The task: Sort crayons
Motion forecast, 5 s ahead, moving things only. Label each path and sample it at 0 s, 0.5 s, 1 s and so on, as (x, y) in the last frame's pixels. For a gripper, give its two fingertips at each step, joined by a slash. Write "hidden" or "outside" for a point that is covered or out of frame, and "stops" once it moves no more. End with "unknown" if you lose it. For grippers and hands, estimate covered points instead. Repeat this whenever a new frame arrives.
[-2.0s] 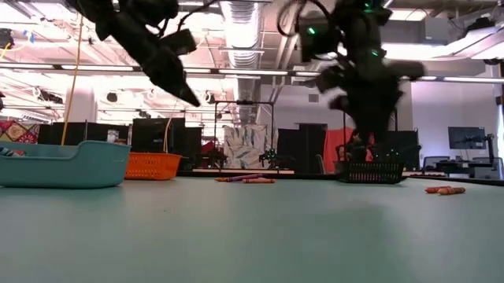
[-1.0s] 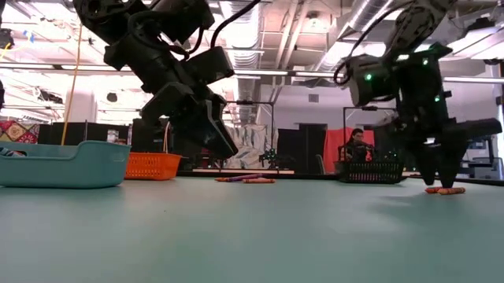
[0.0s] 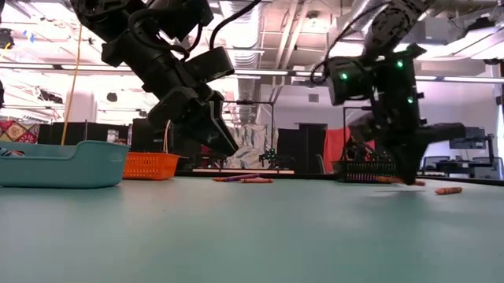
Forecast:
red-orange crayon: (401, 181) (333, 127) (267, 35) hidden hidden hidden hidden hidden hidden (139, 144) hidden
robot's left gripper: (237, 149)/(234, 153) (241, 111)/(242, 116) (235, 10)/(236, 12) outside outside outside outside (222, 77)/(222, 78) (179, 126)/(179, 126) (156, 142)/(156, 142) (156, 143)/(154, 145)
robot's right gripper: (413, 182)/(413, 182) (345, 145)/(345, 145) (272, 50)/(272, 50) outside outside outside outside (284, 55)/(279, 58) (335, 124)/(327, 123) (384, 137)/(371, 135) (427, 143)/(409, 140)

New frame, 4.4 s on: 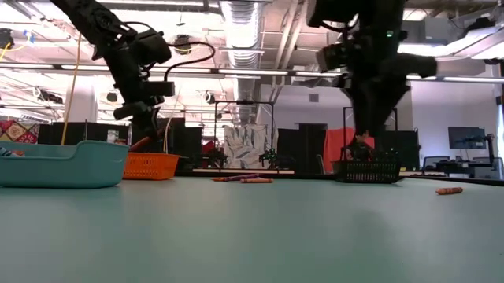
orange crayon: (449, 190) (449, 190) (449, 190) (449, 190) (449, 190) (449, 190) (452, 191) (454, 191) (446, 186) (394, 150) (306, 36)
robot's left gripper: (159, 139)/(159, 140) (156, 143)/(155, 145) (170, 132)/(169, 133) (208, 101)/(205, 101) (218, 74)/(213, 73) (218, 55)/(210, 54) (212, 45)/(202, 43) (207, 39)/(197, 37) (204, 47)/(193, 44) (221, 44)/(217, 46) outside/(239, 0)
robot's right gripper: (370, 136)/(359, 134) (415, 136)/(399, 134) (471, 167)/(448, 163) (469, 185)/(445, 181) (464, 191)/(448, 188) (463, 191)/(447, 188) (463, 191)/(447, 188) (460, 190)/(456, 190) (450, 186)/(450, 186) (391, 149)/(391, 149) (307, 41)/(307, 41)

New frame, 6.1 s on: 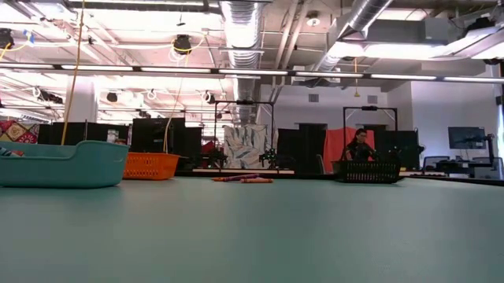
orange crayon: hidden hidden hidden hidden hidden (169, 114) (147, 132) hidden hidden hidden hidden
robot's left gripper: outside outside outside outside (240, 36)/(240, 36) (184, 114)/(184, 115) (160, 133)/(160, 134) (152, 151)/(150, 153) (179, 128)/(177, 129) (216, 104)/(212, 103) (208, 102)/(201, 99)
robot's right gripper: outside outside outside outside (280, 34)/(275, 35) (300, 78)/(295, 78) (297, 88)/(293, 87) (295, 86)/(292, 86) (297, 117)/(292, 115) (274, 145)/(271, 145) (271, 177)/(269, 178)

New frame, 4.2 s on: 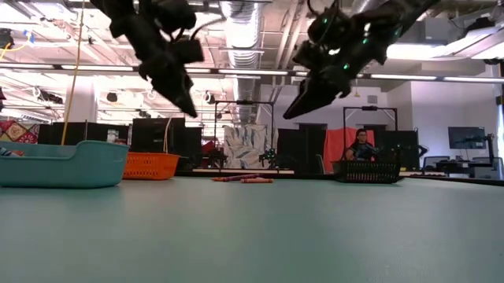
robot's left gripper: (196, 117)/(193, 116) (214, 100)/(208, 98) (206, 102)/(198, 99) (204, 103)/(197, 101) (205, 103)/(198, 100) (208, 98)/(202, 95) (215, 88)/(211, 84) (222, 104)/(224, 100) (259, 146)/(268, 146) (252, 161)/(264, 163) (248, 179)/(260, 180)
robot's right gripper: (287, 116)/(284, 117) (267, 156)/(265, 156) (271, 176)/(268, 176) (273, 174)/(269, 174) (269, 169)/(262, 170) (261, 166)/(254, 165) (255, 161)/(250, 163) (283, 151)/(280, 156) (335, 102)/(329, 112) (380, 40)/(372, 52) (393, 20)/(383, 32)

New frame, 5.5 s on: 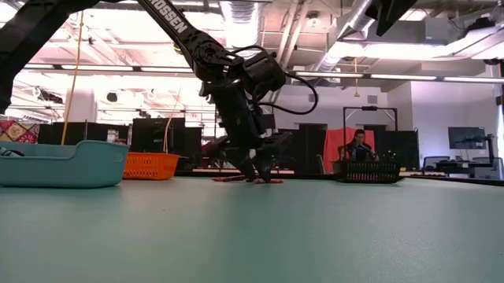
orange crayon: (268, 181) (266, 181) (273, 181) (280, 181) (271, 182) (271, 182) (272, 183) (269, 182) (255, 173) (223, 136) (171, 121)
robot's left gripper: (257, 180)/(268, 181) (260, 180)/(270, 181) (263, 182)/(264, 182) (273, 174)/(273, 174) (233, 139)/(233, 139) (268, 145)/(269, 146) (271, 173)/(274, 175) (272, 190)/(272, 190) (253, 177)/(253, 177) (229, 126)/(229, 126) (170, 120)/(170, 120)
robot's right gripper: (389, 22)/(378, 33) (383, 20)/(373, 31) (381, 19)/(371, 31) (381, 19)/(371, 31) (381, 20)/(371, 31) (379, 15)/(369, 27) (376, 23)/(365, 34) (386, 50)/(375, 60) (384, 49)/(373, 59) (385, 49)/(374, 58) (389, 41)/(375, 51)

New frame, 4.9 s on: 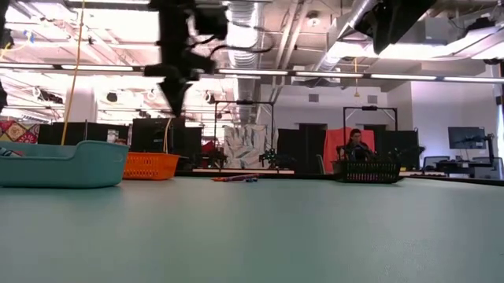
orange crayon: (179, 116) (145, 140) (142, 150) hidden hidden hidden hidden hidden hidden hidden hidden
robot's left gripper: (181, 116)/(181, 116) (142, 141)/(142, 141) (142, 145)/(140, 147) (156, 138)/(154, 141) (212, 124)/(211, 126) (201, 140)/(203, 145) (216, 121)/(217, 126) (218, 134)/(221, 137) (221, 137)/(226, 139) (231, 168)/(236, 173) (231, 175)/(235, 179)
robot's right gripper: (390, 42)/(376, 53) (375, 35)/(362, 46) (369, 34)/(357, 45) (337, 91)/(328, 96) (311, 114)/(308, 117) (295, 102)/(291, 108) (252, 138)/(252, 142) (258, 131)/(256, 133) (267, 145)/(265, 148) (258, 160)/(257, 163) (260, 169)/(259, 171)

